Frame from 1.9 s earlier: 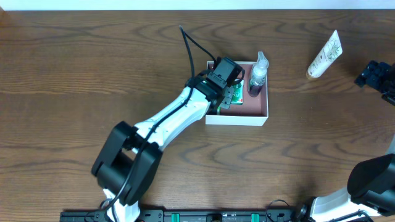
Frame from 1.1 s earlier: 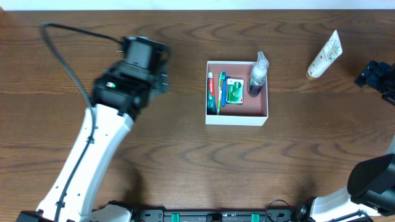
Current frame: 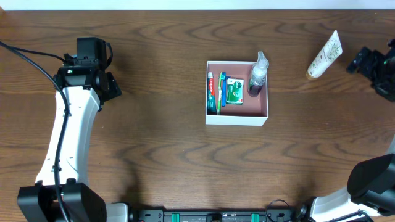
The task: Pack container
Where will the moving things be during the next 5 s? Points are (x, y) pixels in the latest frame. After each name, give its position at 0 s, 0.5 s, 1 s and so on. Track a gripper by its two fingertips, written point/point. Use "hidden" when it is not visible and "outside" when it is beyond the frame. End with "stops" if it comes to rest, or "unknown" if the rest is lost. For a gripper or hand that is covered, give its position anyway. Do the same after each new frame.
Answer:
white leaf-print tube: (325, 56) (325, 56) (325, 56) (324, 57) (323, 58) (328, 54) (345, 54) (305, 65) (273, 74) (262, 86) (260, 94)
robot's right gripper: (348, 69)/(375, 89) (339, 42)/(366, 52) (329, 44)/(361, 41) (323, 51)/(348, 48) (331, 48)/(333, 48) (339, 41)/(339, 41) (362, 45)/(362, 45) (318, 53)/(318, 53) (282, 62)/(282, 62) (268, 73)/(268, 73) (265, 79)/(265, 79)

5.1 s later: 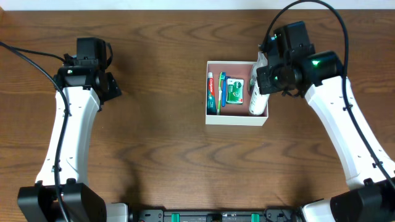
robot's right gripper: (264, 80)/(264, 80) (262, 85)/(262, 85) (262, 85)/(262, 85) (262, 84)/(264, 84) (259, 86)/(268, 84) (256, 77)/(274, 73) (301, 58)/(343, 61) (386, 72)/outside (368, 93)/outside (358, 98)/(387, 120) (358, 98)/(387, 120)

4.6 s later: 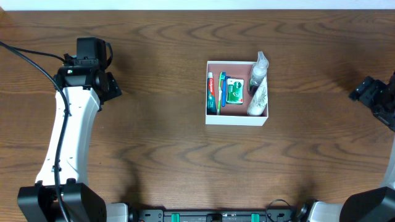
robot's left gripper: (72, 100)/(105, 88) (70, 99)/(103, 87) (57, 106)/(91, 86) (88, 120)/(116, 108) (91, 125)/(121, 119) (95, 126)/(124, 120) (99, 127)/(130, 122) (103, 128)/(134, 124) stops

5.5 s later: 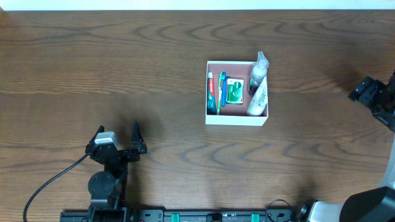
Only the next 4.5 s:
robot's right gripper: (357, 98)/(387, 120) (351, 89)/(385, 110) (331, 123)/(366, 141) (301, 121)/(332, 128) (289, 127)/(322, 125) (283, 125)/(316, 121) stops

